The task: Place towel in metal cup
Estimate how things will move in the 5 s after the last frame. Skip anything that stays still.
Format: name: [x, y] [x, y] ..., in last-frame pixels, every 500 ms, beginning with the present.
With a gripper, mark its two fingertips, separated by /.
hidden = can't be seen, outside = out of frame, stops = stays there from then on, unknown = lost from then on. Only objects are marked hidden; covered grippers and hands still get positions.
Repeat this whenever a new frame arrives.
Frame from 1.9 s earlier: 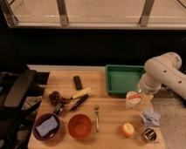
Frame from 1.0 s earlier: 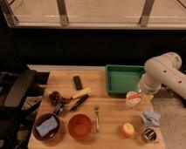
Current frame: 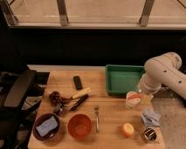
robot's right gripper: [143, 105]/[138, 88] [148, 109]/[142, 91] [156, 116]/[148, 98] [154, 122]/[147, 105] [152, 123]/[145, 109] [147, 118]/[145, 116] [147, 114]/[147, 113] [149, 109]/[148, 107] [148, 110]/[148, 108] [148, 116]/[147, 114] [150, 119]/[147, 113]

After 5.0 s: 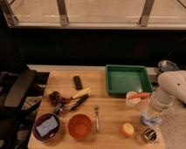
light blue towel: [151, 119] [151, 118] [151, 118] [151, 117] [151, 118] [152, 120] [153, 120] [154, 122] [156, 126] [153, 132] [152, 135]
robot's right gripper: [150, 119]/[147, 113] [155, 125]/[147, 107] [155, 125]/[147, 106] [154, 127]/[146, 110] [152, 126]/[147, 115] [150, 122]/[149, 120] [151, 117]/[151, 116] [154, 122]/[154, 120] [156, 130]/[155, 128] [153, 137]/[152, 135] [154, 147]/[146, 136]

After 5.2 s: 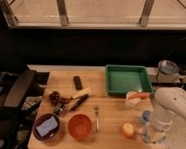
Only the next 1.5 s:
light blue towel: [152, 135] [150, 130] [146, 124] [145, 128]
robot's right gripper: outside/[145, 132] [158, 147]/[144, 126] [159, 143]/[146, 120] [165, 134]/[152, 108]

